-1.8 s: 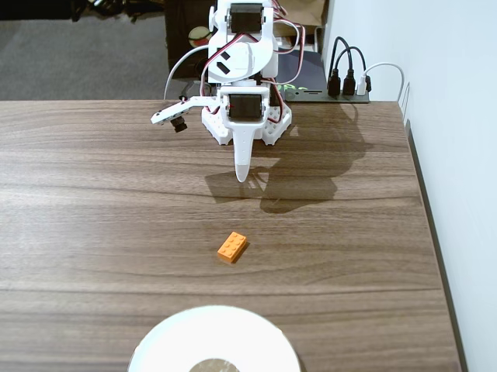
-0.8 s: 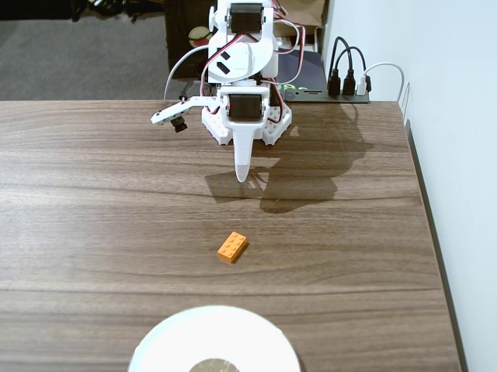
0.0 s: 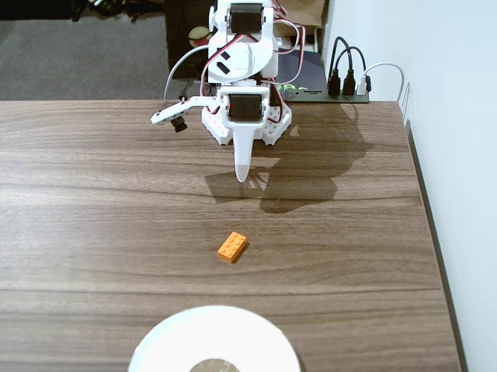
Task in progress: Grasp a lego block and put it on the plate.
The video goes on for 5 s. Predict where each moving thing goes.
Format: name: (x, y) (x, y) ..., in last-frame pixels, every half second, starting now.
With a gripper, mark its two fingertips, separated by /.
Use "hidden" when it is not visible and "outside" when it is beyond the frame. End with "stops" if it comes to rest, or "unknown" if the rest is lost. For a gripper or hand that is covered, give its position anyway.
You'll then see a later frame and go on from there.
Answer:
orange lego block: (232, 247) (232, 247) (232, 247) (232, 247) (232, 247) (232, 247) (232, 247) (229, 246) (224, 241) (218, 231) (193, 250)
gripper: (242, 181)/(242, 181) (237, 183)/(237, 183) (225, 195)/(225, 195) (201, 205)/(201, 205) (199, 224)/(211, 229) (212, 235)/(235, 244) (214, 243)/(237, 252) (219, 248)/(240, 256) (220, 250)/(229, 253) (214, 235)/(224, 238) (185, 249)/(196, 251)

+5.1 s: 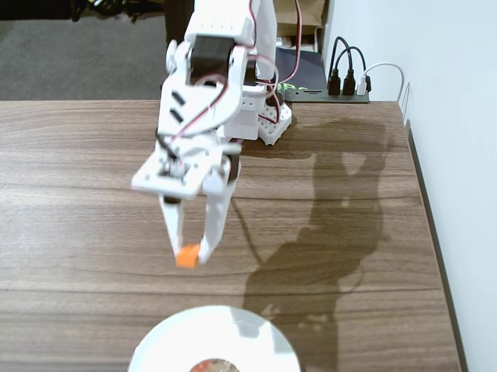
orange lego block: (188, 256) (203, 318) (211, 330) (215, 339) (217, 345) (218, 350) stops
gripper: (183, 260)/(195, 262) (198, 327)/(209, 329) (210, 343)/(220, 346) (210, 345)/(221, 348) (211, 346)/(230, 352) (203, 309)/(220, 316) (216, 237)/(217, 237) (230, 204)/(230, 204) (236, 195)/(236, 195) (238, 189)/(238, 189) (239, 182)/(239, 182)

